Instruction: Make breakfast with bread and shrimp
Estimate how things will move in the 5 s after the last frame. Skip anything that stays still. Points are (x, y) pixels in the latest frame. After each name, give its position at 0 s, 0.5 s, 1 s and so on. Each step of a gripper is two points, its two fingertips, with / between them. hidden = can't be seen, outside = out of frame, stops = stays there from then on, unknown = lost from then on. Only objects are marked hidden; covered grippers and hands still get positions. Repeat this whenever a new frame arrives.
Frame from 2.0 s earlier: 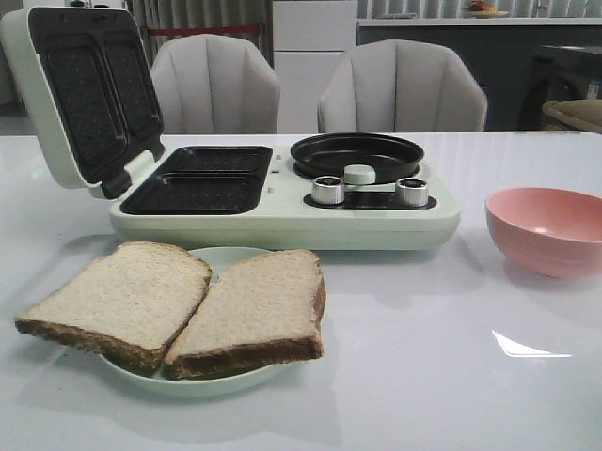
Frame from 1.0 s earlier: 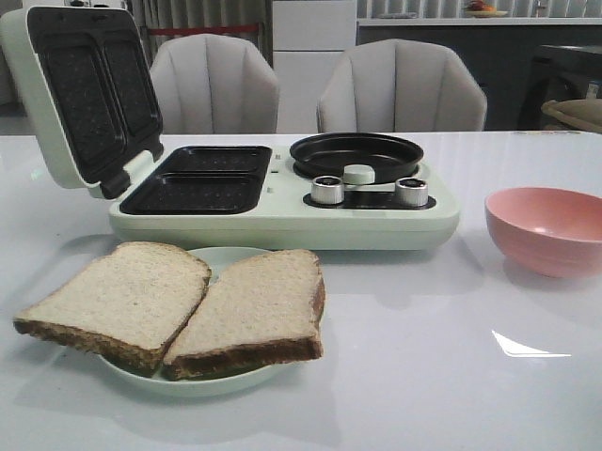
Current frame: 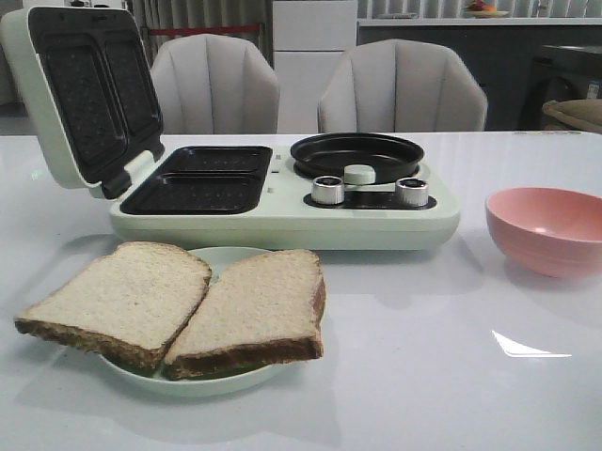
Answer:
bread slice: (118, 303) (118, 303) (118, 303) (118, 303) (118, 303) (118, 303) (118, 303) (128, 294) (136, 275) (151, 207) (171, 106)
robot's left gripper: outside outside outside outside (36, 270)/outside (65, 309)/(13, 393) (88, 297)/(41, 374) (89, 293)/(53, 351) (68, 295)/(56, 315) (61, 229)/(52, 249) (109, 72)/(107, 91)

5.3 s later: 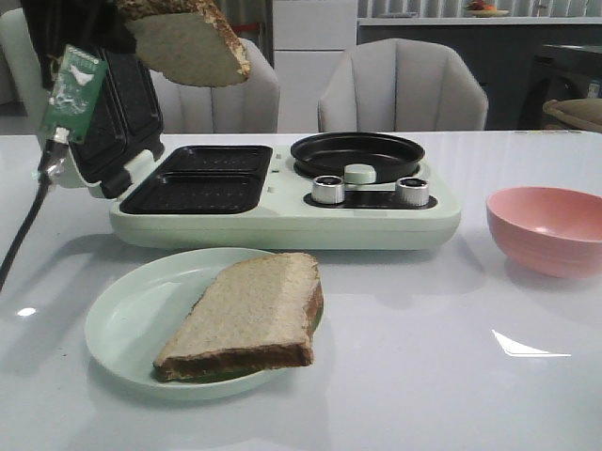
bread slice: (183, 39) (203, 45) (219, 95) (222, 120) (223, 140) (225, 151) (223, 157) stops
robot's left gripper: (125, 21)/(126, 38) (157, 31)/(160, 46) (179, 80)/(182, 93) (184, 119)/(187, 130) (186, 137)/(193, 160) (190, 128)/(205, 170) (167, 97)/(197, 134) outside outside outside outside

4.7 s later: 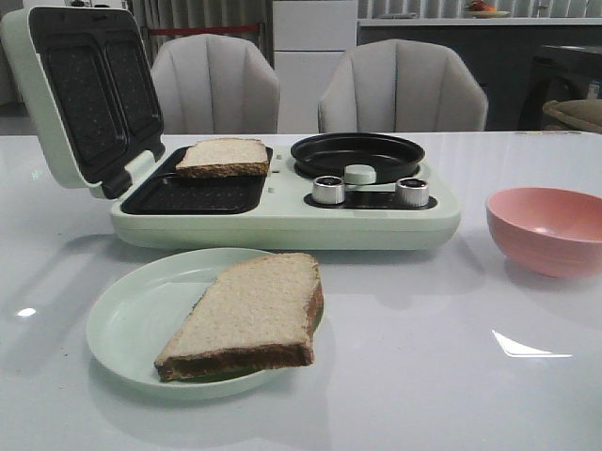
robot's right gripper: outside outside outside outside outside outside (503, 131)/(567, 161) (352, 216)/(403, 249) (305, 265)/(350, 300) (297, 270)/(340, 305) (275, 251)/(312, 281)

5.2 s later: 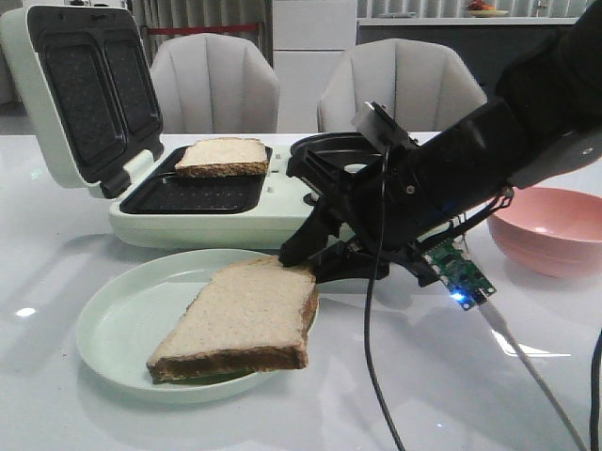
bread slice: (240, 320) (233, 285) (205, 196) (172, 147) (183, 164) (189, 174) (191, 180) stops
light green plate: (198, 325) (186, 320) stops
robot's right gripper: (284, 259)/(305, 275) (280, 213)/(296, 224) (241, 90)/(257, 103) (200, 90)/(214, 99) (221, 121)/(234, 125) (223, 111)/(264, 117) outside outside outside outside outside

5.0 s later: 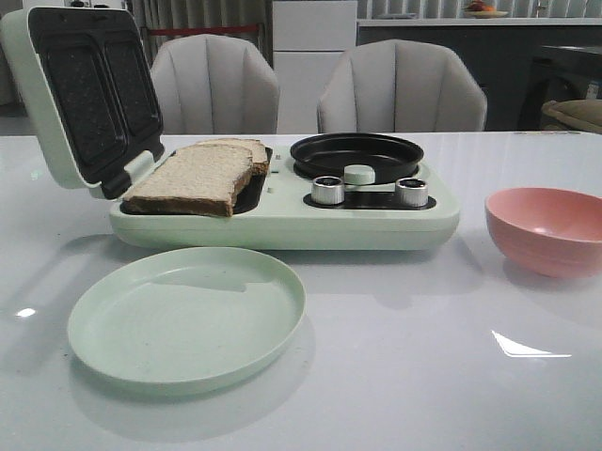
green sandwich maker lid: (83, 99) (83, 99) (83, 99) (83, 99) (83, 99) (83, 99) (83, 99) (84, 98) (97, 97) (148, 117) (194, 147)
robot's left gripper: outside outside outside outside outside outside outside (8, 47)/(27, 23) (54, 55)/(65, 33) (167, 32)/(176, 12) (257, 128)/(265, 120)

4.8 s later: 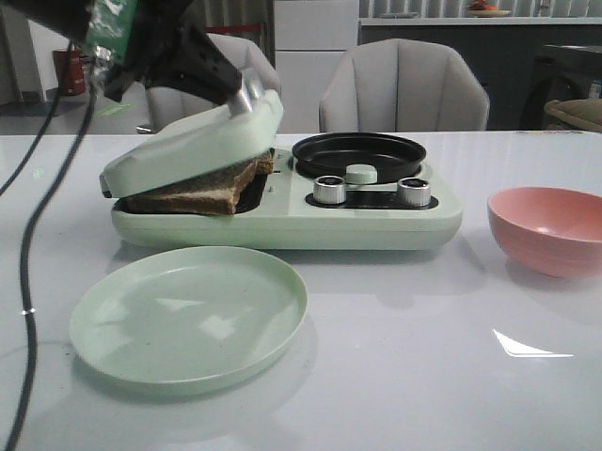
robot's left gripper: (242, 98)/(250, 90) (254, 128)/(262, 120) (147, 9)/(156, 3) outside outside stops

